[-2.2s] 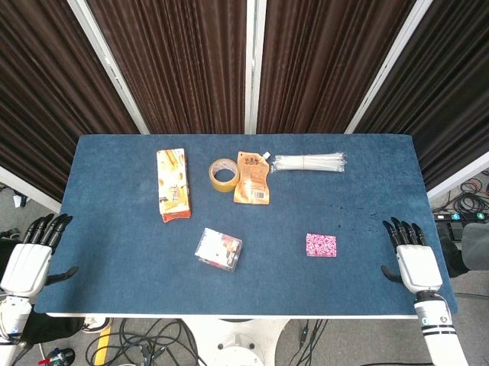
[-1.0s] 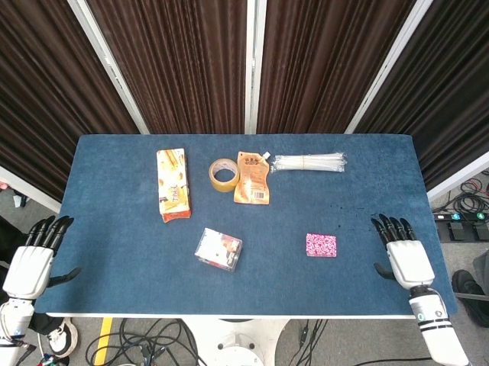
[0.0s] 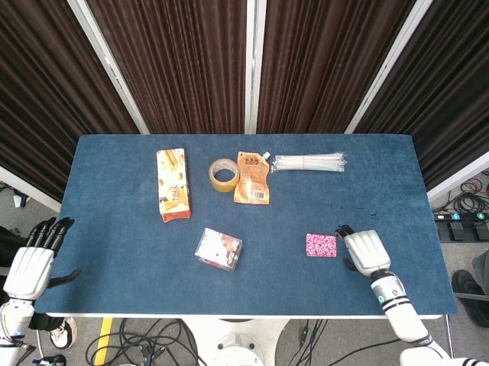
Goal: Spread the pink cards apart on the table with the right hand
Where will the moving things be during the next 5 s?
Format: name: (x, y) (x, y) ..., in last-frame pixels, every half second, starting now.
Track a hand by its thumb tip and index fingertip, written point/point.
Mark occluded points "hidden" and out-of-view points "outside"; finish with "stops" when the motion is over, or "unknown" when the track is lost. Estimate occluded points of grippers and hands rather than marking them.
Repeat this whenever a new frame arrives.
pink patterned cards: (321, 246) (321, 246) (321, 246) (321, 246) (321, 246) (321, 246) (321, 245) (321, 244) (314, 233) (300, 222) (294, 221)
left robot hand: (80, 271)/(73, 220) (77, 271)/(70, 220) (76, 270)/(69, 219) (75, 270)/(68, 220) (75, 271)/(68, 220) (76, 271)/(68, 220) (76, 271)/(67, 221) (76, 271)/(68, 221) (75, 271)/(67, 221) (73, 272)/(65, 221) (71, 272)/(62, 221)
right robot hand: (344, 259)/(336, 231) (332, 259)/(321, 230) (326, 258)/(315, 230) (323, 257)/(313, 230) (322, 257)/(312, 231) (322, 257)/(312, 231) (322, 257)/(313, 231) (322, 255)/(313, 230) (315, 246)/(305, 220) (302, 234)/(291, 209) (296, 232)/(284, 208)

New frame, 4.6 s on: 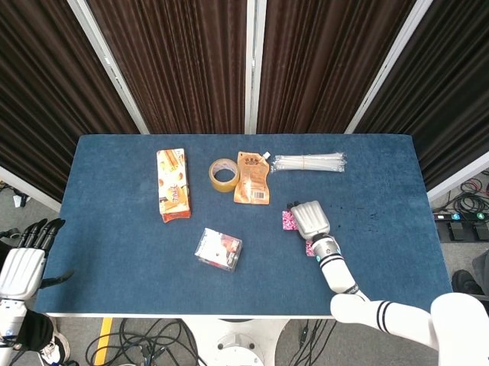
pink patterned cards: (321, 246) (321, 246) (321, 246) (321, 246) (321, 246) (321, 246) (321, 246) (321, 246) (321, 246) (324, 241) (342, 224)
right robot hand: (299, 232)/(288, 207) (295, 233)/(283, 208) (299, 231)/(284, 201) (319, 247)/(305, 217) (330, 258)/(316, 228) (327, 259)/(314, 231) (325, 258)/(311, 231) (324, 258)/(311, 231) (323, 257)/(312, 231) (326, 252)/(316, 226) (344, 236)/(335, 209)

